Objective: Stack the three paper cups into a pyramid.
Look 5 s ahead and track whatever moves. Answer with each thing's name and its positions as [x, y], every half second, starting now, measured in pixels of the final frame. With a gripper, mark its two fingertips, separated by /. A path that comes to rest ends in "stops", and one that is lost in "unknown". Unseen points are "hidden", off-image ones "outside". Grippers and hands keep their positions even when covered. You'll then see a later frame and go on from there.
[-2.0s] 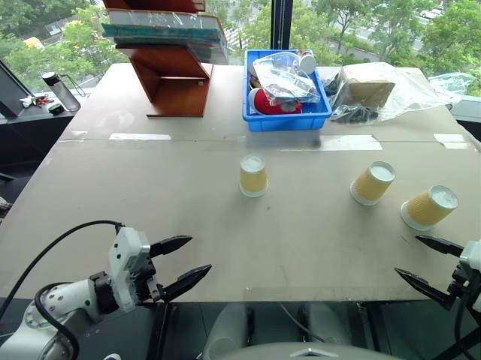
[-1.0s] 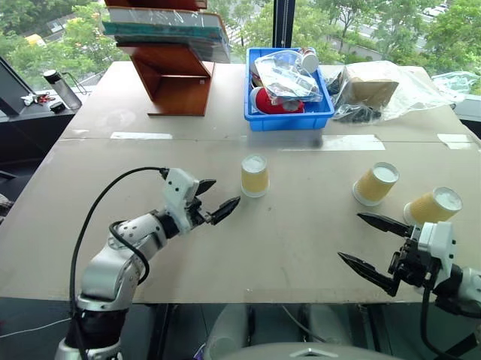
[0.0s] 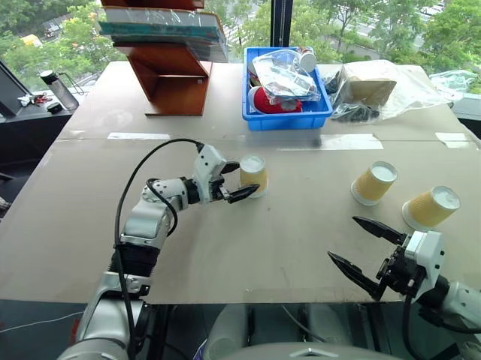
yellow paper cup: [254, 176] [256, 179] [269, 206] [274, 218] stops
left gripper: [242, 164]/[260, 185] [248, 169]/[263, 187] [261, 192]/[273, 216] [268, 202]/[277, 227] [271, 200]/[280, 226] [264, 205]/[273, 238] [246, 221]/[252, 256] [249, 224]/[249, 267] [243, 220]/[244, 265] [245, 220]/[249, 266] [245, 219]/[250, 264]
right gripper: [328, 251]/[352, 217] [328, 251]/[355, 218] [325, 250]/[352, 216] [326, 254]/[353, 220] [325, 253]/[353, 219] [328, 251]/[356, 218] [385, 228]/[429, 212] [418, 212]/[468, 211] [413, 197]/[460, 200] [420, 193]/[461, 198] [421, 194]/[458, 200]

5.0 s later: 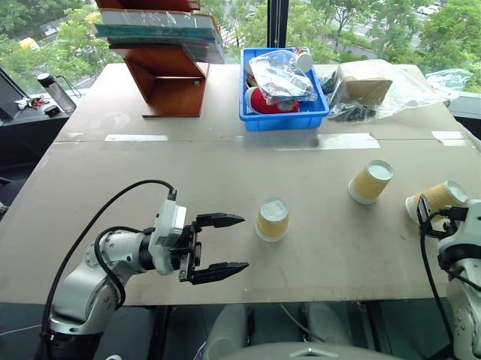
yellow paper cup: [274, 219] [274, 219] [274, 219] [274, 219] [274, 219] [274, 219] [274, 219] [272, 220] [266, 223] stops
yellow paper cup: [436, 203] [431, 204] [427, 206] [431, 207] [436, 203] [392, 219] [342, 220] [314, 217] [307, 222] [311, 226] [311, 227]
right gripper: [421, 194]/[458, 200] [418, 194]/[453, 199] [415, 194]/[448, 197] [414, 197]/[446, 198] [420, 198]/[447, 197] [376, 218]/[407, 215] [329, 219]/[355, 218] [303, 218]/[327, 215] [292, 228]/[320, 211] [304, 235]/[328, 210] [312, 245]/[332, 216]

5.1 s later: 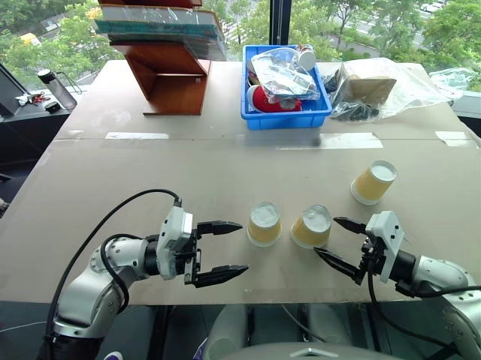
yellow paper cup: [373, 183] [373, 183] [373, 183] [373, 183] [373, 183] [370, 181] [351, 177] [308, 192] [292, 205] [289, 201] [289, 202]
left gripper: [243, 227]/[250, 267] [243, 226]/[250, 265] [245, 227]/[251, 267] [235, 225]/[242, 265] [237, 223]/[244, 264] [234, 224]/[242, 264] [234, 224]/[243, 265] [237, 225]/[246, 265] [231, 225]/[240, 267] [209, 223]/[218, 267] [199, 219]/[209, 261]
right gripper: [313, 247]/[333, 218] [304, 253]/[322, 220] [302, 252]/[319, 219] [365, 216]/[395, 196] [362, 184]/[393, 173] [358, 173]/[386, 164] [339, 172]/[366, 156] [297, 194]/[318, 162] [283, 210]/[298, 175] [281, 207]/[294, 170] [291, 206]/[297, 160]

